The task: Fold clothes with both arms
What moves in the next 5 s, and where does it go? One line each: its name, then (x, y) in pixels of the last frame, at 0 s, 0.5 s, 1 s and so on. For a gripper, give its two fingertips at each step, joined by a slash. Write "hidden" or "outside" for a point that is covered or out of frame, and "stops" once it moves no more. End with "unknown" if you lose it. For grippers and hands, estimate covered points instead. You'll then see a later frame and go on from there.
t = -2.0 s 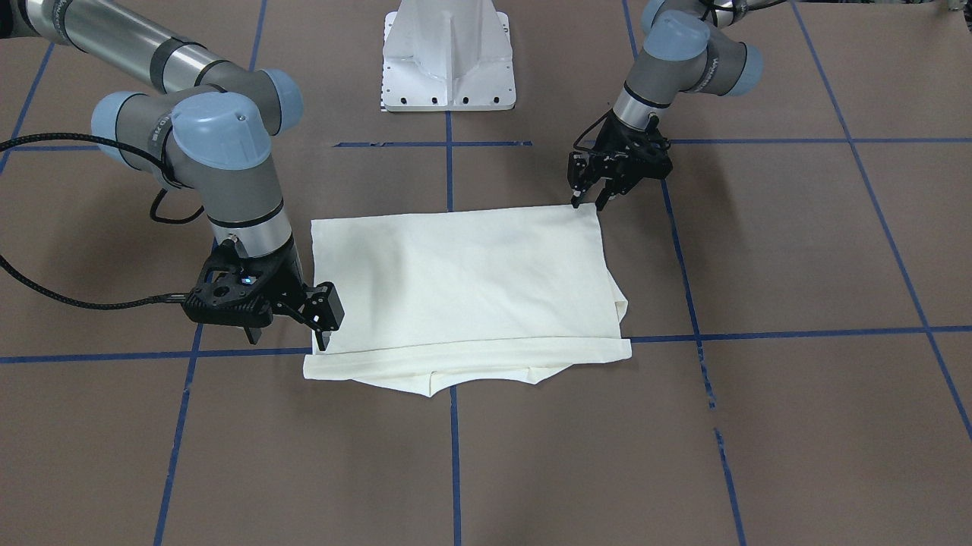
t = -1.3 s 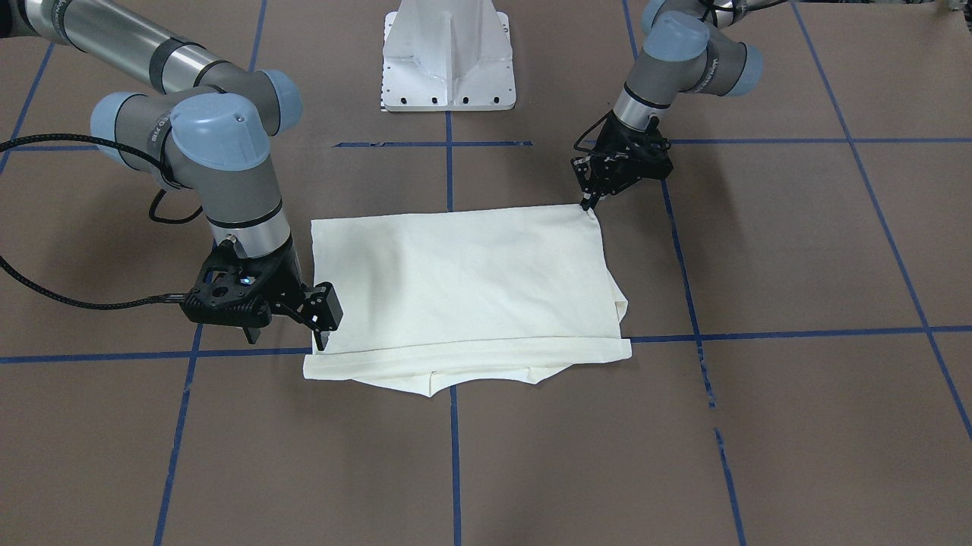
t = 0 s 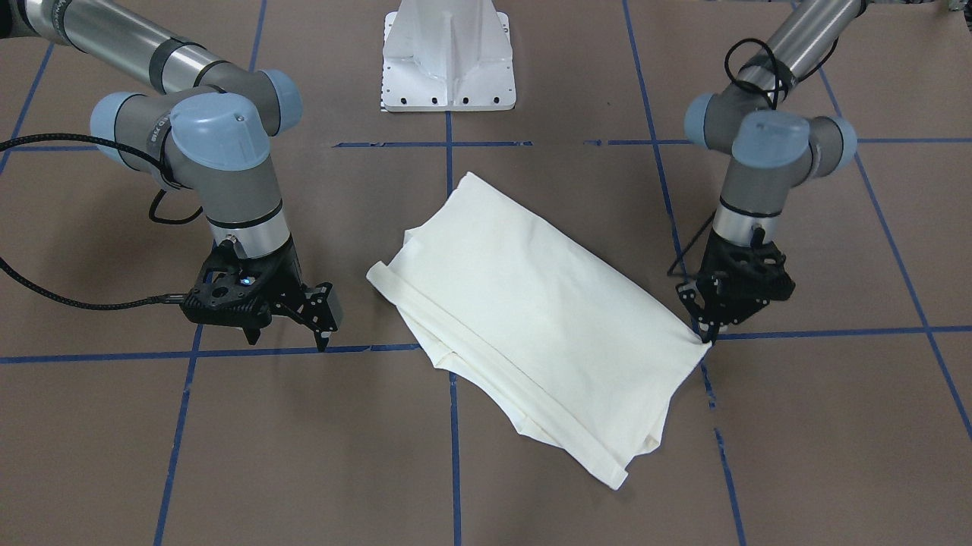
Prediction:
cream-white shirt: (538, 328) (561, 351) (585, 375) (598, 388) stops
robot's left gripper: (705, 339)/(705, 339) (739, 475)/(738, 475) (760, 472)/(736, 468) (776, 417)/(710, 400) (768, 406)/(704, 390) stops
robot's right gripper: (321, 348)/(259, 342) (321, 341)/(258, 336) (351, 328)/(290, 323) (453, 340)/(397, 329) (496, 351)/(453, 341) (485, 351)/(459, 344) (486, 347)/(461, 341) (488, 344)/(463, 338) (485, 342)/(467, 338) (482, 342)/(469, 339) (477, 339)/(477, 338)

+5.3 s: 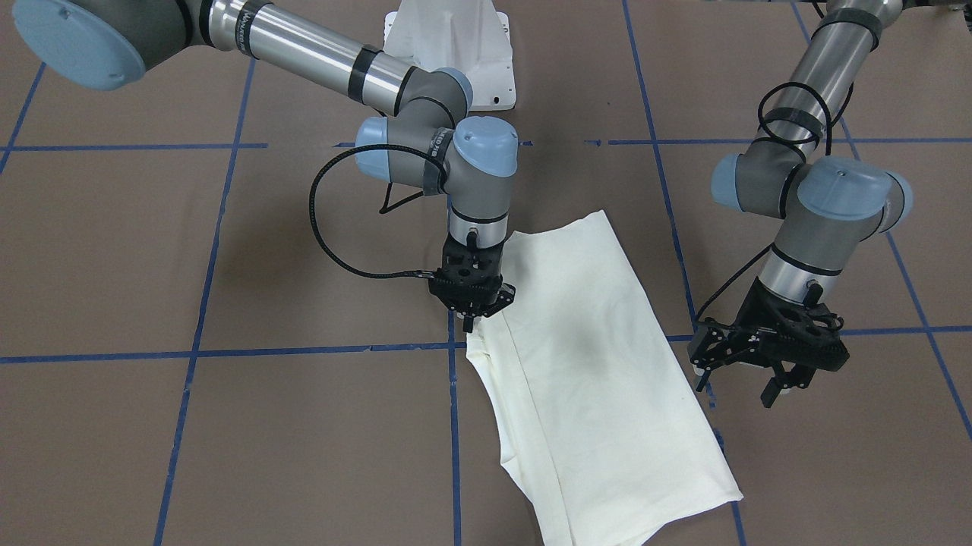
cream-white shirt: (592, 385) (514, 359) (489, 345) (472, 334) (456, 323) (451, 320) (451, 320) (451, 320) (450, 319) (445, 318) (437, 318)
robot's left gripper: (762, 403)/(699, 388) (761, 403)/(698, 388) (758, 402)/(696, 386) (753, 396)/(691, 380) (753, 383)/(693, 366) stops
robot's right gripper: (467, 330)/(466, 330) (393, 287)/(393, 287) (360, 244)/(360, 244) (377, 230)/(350, 229) (402, 195)/(352, 203) (398, 183)/(355, 193) (390, 183)/(363, 190) (380, 185)/(378, 185) (365, 183)/(365, 183) (341, 182)/(341, 182) (355, 174)/(330, 177)

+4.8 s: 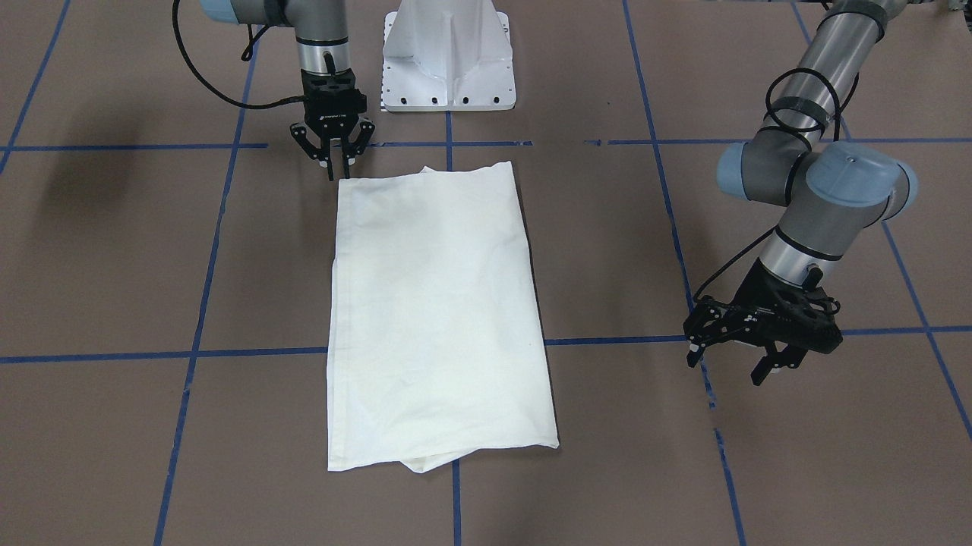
robot's left gripper: (751, 381)/(692, 364) (739, 374)/(680, 358) (644, 270)/(598, 256) (564, 194)/(537, 191) (527, 175)/(508, 175) (510, 177)/(491, 178) (508, 177)/(490, 178) (498, 178)/(497, 178) stops
robot's right gripper: (343, 180)/(336, 180) (382, 156)/(333, 165) (394, 147)/(347, 158) (381, 164)/(339, 168) (377, 168)/(336, 172) (376, 170)/(335, 173) (376, 170)/(335, 174) (375, 180)/(341, 177) (383, 193)/(353, 182) (391, 205)/(362, 191) (391, 205)/(364, 192)

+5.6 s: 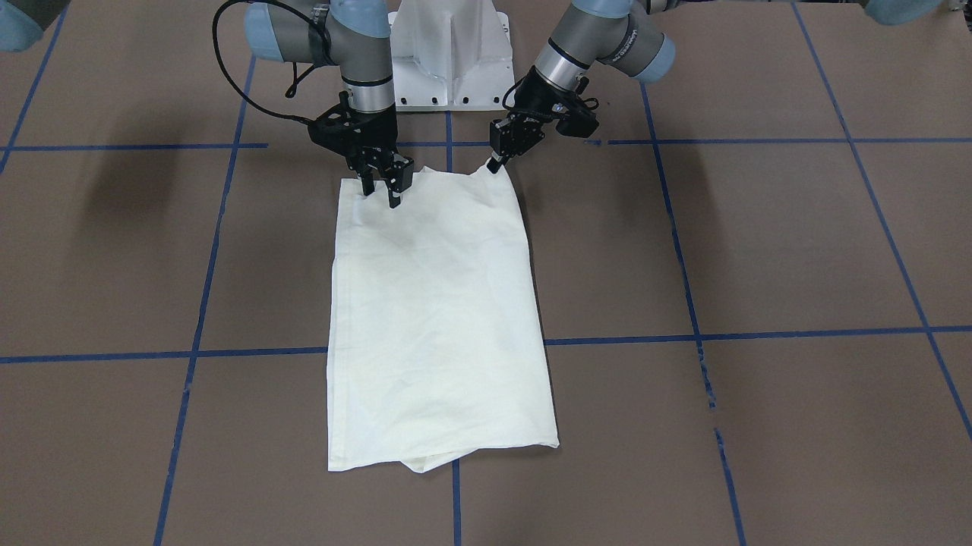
cream-white shirt: (437, 318) (439, 320) (440, 290) (441, 259) (441, 249) (442, 238) (443, 249) (444, 264) (445, 278) stops
robot's left gripper: (493, 172)/(492, 172) (492, 171)/(491, 171) (490, 162)/(489, 162) (493, 93)/(492, 93) (501, 75)/(500, 75) (504, 112)/(503, 112) (515, 174)/(513, 174) (523, 240)/(522, 240) (527, 281)/(526, 281) (526, 291)/(518, 292) (556, 271)/(510, 270)
robot's right gripper: (394, 208)/(371, 196) (389, 205)/(387, 204) (392, 193)/(392, 192) (382, 128)/(381, 128) (381, 105)/(380, 105) (389, 170)/(388, 170) (384, 230)/(383, 230) (387, 285)/(386, 284) (383, 307)/(382, 307) (386, 318)/(369, 309) (424, 285)/(375, 274)

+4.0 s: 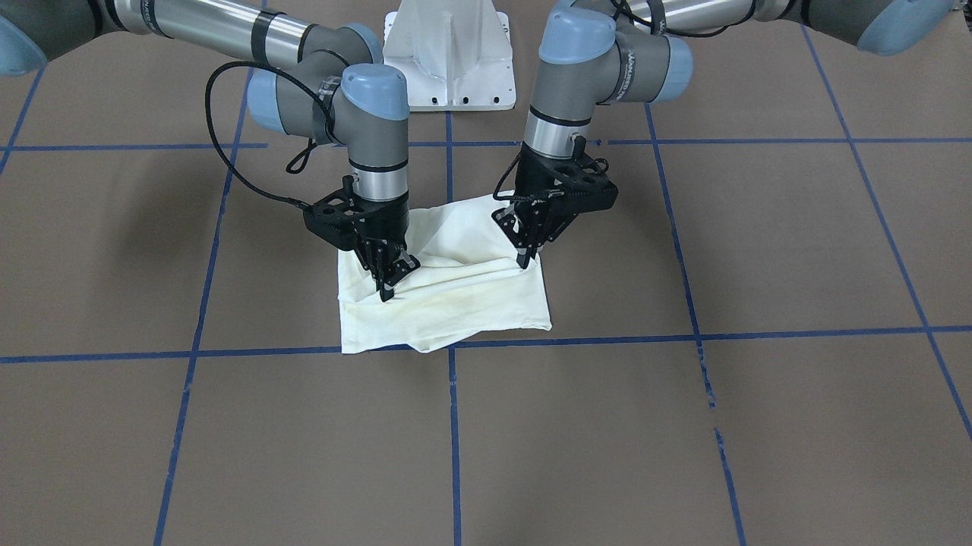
robot's left gripper: (527, 280)/(526, 280) (525, 291)/(518, 292) (554, 272)/(509, 271) (576, 262)/(520, 257) (576, 259)/(520, 254) (577, 256)/(522, 250) (577, 255)/(521, 250) (577, 254)/(521, 248) (561, 247)/(510, 237) (532, 233)/(486, 218) (519, 223)/(480, 211)
robot's right gripper: (383, 307)/(382, 306) (385, 317)/(370, 309) (424, 286)/(375, 275) (438, 266)/(386, 262) (410, 311)/(356, 304) (340, 381)/(280, 372) (352, 385)/(290, 383) (416, 355)/(362, 346) (408, 355)/(355, 348) (400, 356)/(345, 349) (400, 355)/(344, 348)

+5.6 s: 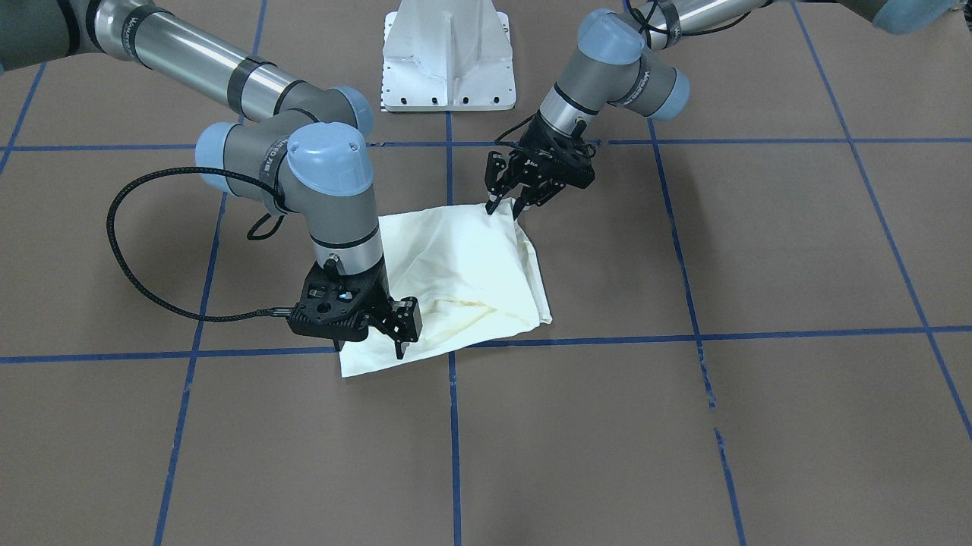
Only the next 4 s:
cream-white shirt: (440, 284) (446, 278) (452, 272) (454, 270) (454, 270) (454, 270) (454, 270) (458, 267) (462, 264)
robot's left gripper: (510, 218)/(488, 212) (503, 210)/(492, 207) (514, 206)/(513, 206) (519, 204)/(514, 202) (533, 201)/(501, 188) (530, 189)/(490, 170) (514, 202)/(474, 191) (527, 210)/(487, 201) (531, 208)/(492, 199)

